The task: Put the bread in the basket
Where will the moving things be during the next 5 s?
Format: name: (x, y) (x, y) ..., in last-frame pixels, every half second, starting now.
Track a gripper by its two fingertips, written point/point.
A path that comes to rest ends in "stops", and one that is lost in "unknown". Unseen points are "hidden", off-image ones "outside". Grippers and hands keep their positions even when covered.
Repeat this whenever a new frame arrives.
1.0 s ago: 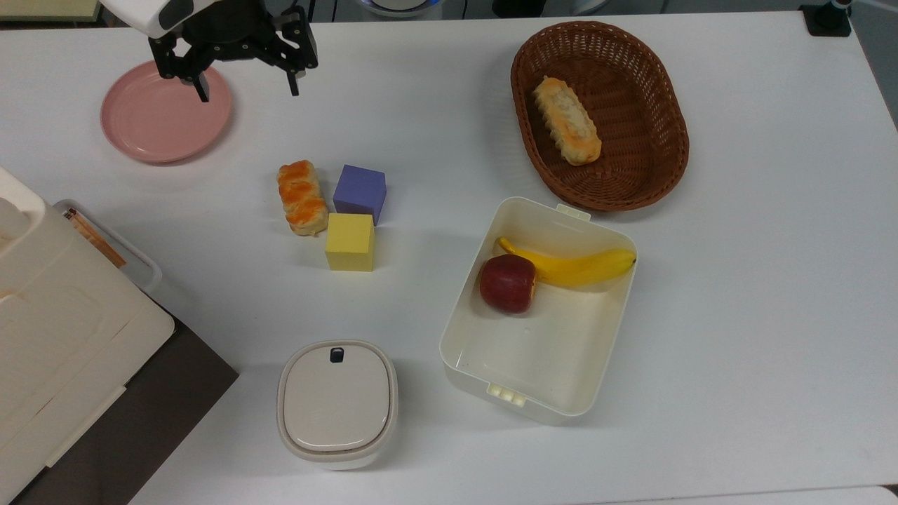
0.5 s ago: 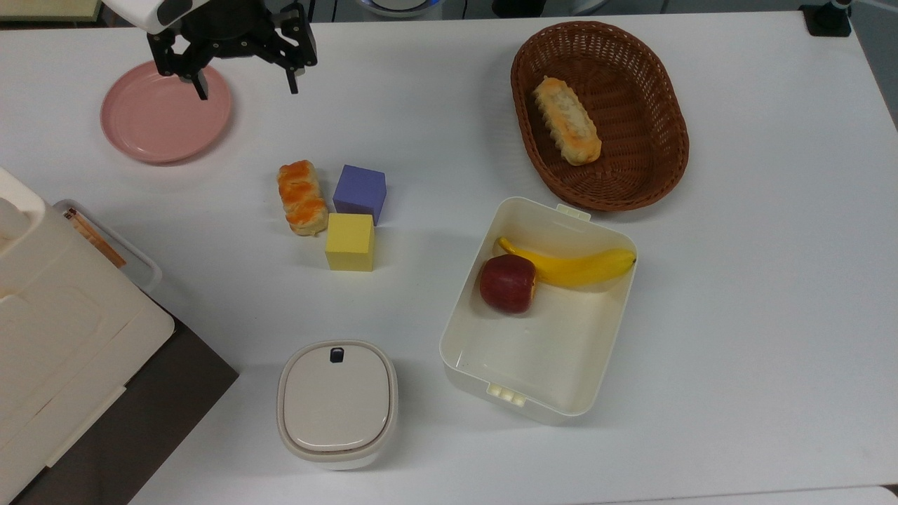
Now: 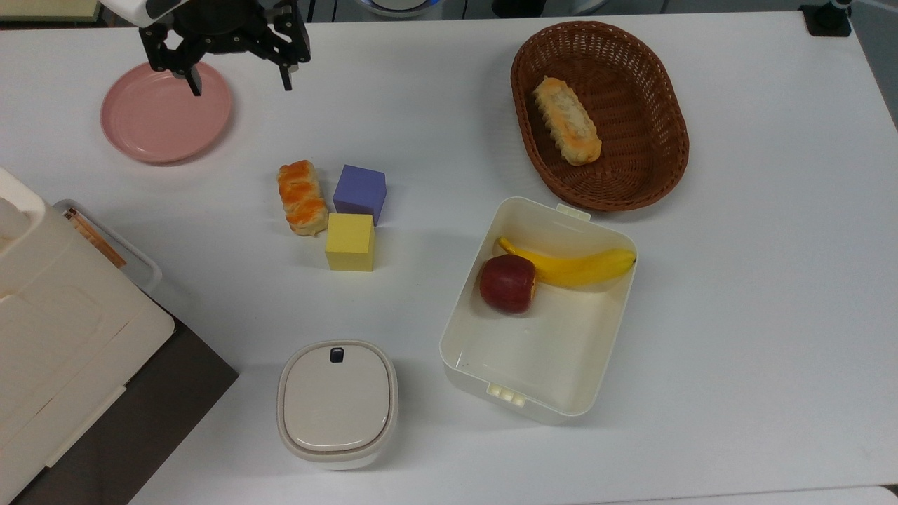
orange-striped bread roll: (302, 198) (302, 198) (302, 198) (302, 198) (302, 198) (302, 198) (300, 198) (293, 197) (288, 198) (319, 187) (452, 161)
gripper: (202, 86)/(284, 83) (202, 86)/(284, 83) (209, 88)/(291, 84) (211, 87)/(292, 84) (205, 103)/(281, 101) (237, 148)/(301, 146) (249, 177)/(309, 175) (271, 184)/(298, 182) (284, 184)/(290, 184) (302, 173)/(307, 173) (447, 147)/(452, 146)

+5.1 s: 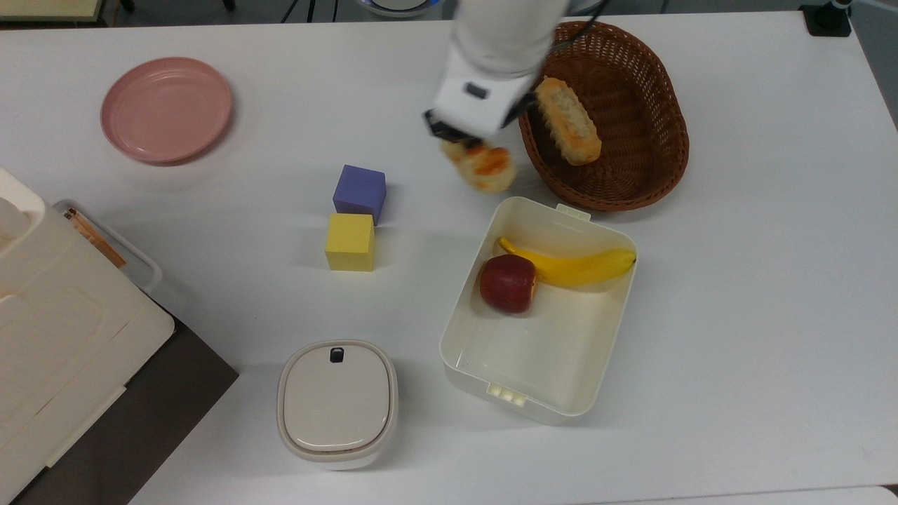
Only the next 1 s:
orange-striped bread roll: (474, 157) (612, 114) (638, 119)
gripper: (468, 145)/(473, 143) (601, 106)/(606, 104) (578, 106)/(632, 87)

